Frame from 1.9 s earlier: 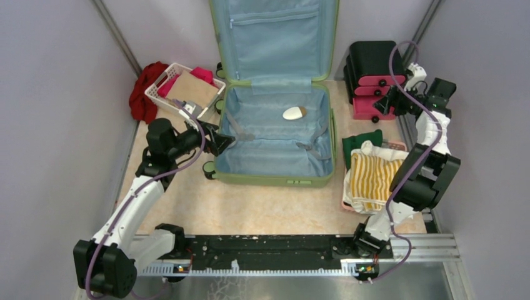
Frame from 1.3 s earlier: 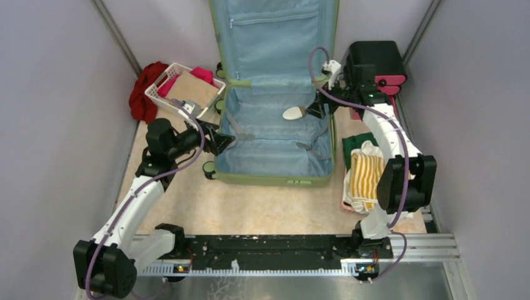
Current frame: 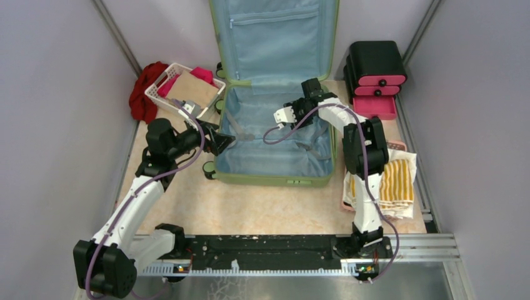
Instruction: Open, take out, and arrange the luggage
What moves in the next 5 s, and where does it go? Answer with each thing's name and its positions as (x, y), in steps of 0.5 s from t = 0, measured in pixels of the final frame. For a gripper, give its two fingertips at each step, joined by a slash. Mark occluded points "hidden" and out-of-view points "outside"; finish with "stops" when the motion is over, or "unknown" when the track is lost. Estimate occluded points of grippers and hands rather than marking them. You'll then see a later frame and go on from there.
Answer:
robot's right gripper: (298, 122)/(294, 110) (298, 121)/(293, 108) (292, 117)/(289, 107) (291, 115)/(287, 102) (286, 115)/(284, 105) (286, 114)/(285, 104) (284, 111)/(283, 101) (282, 110)/(281, 100) (278, 110)/(277, 107) (278, 107)/(278, 106) (285, 100)/(285, 99)

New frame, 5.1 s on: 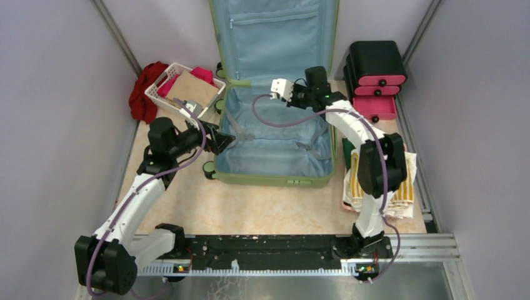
robot's left gripper: (219, 126)/(234, 136) (220, 127)/(235, 137) (220, 127)/(235, 137) (221, 128)/(235, 137) (220, 128)/(235, 137) (220, 128)/(235, 137) (220, 128)/(235, 137) (220, 128)/(235, 137) (220, 128)/(235, 137) (220, 128)/(235, 137) (218, 115)/(232, 125)
robot's right gripper: (290, 98)/(290, 96) (350, 93)/(351, 92) (368, 113)/(369, 112) (370, 104)/(371, 102) (368, 110)/(372, 98) (375, 100)/(376, 99) (371, 128)/(371, 128) (368, 119)/(368, 118) (365, 106)/(369, 100) (369, 107)/(374, 100) (368, 91)/(393, 71)

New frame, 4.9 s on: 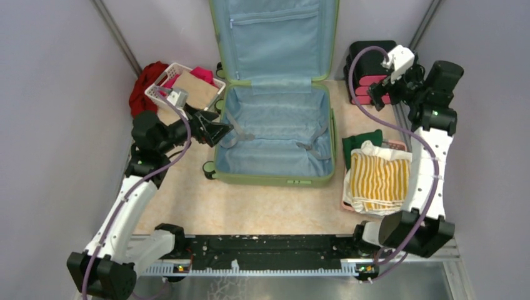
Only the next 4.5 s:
robot's left gripper: (218, 114)/(232, 125) (201, 102)/(216, 120) (189, 105)/(206, 127) (185, 109)/(203, 131) stops
robot's right gripper: (368, 91)/(392, 71) (359, 91)/(387, 77) (366, 87)/(399, 77) (367, 87)/(401, 78) (368, 87)/(401, 78) (368, 87)/(401, 79) stops

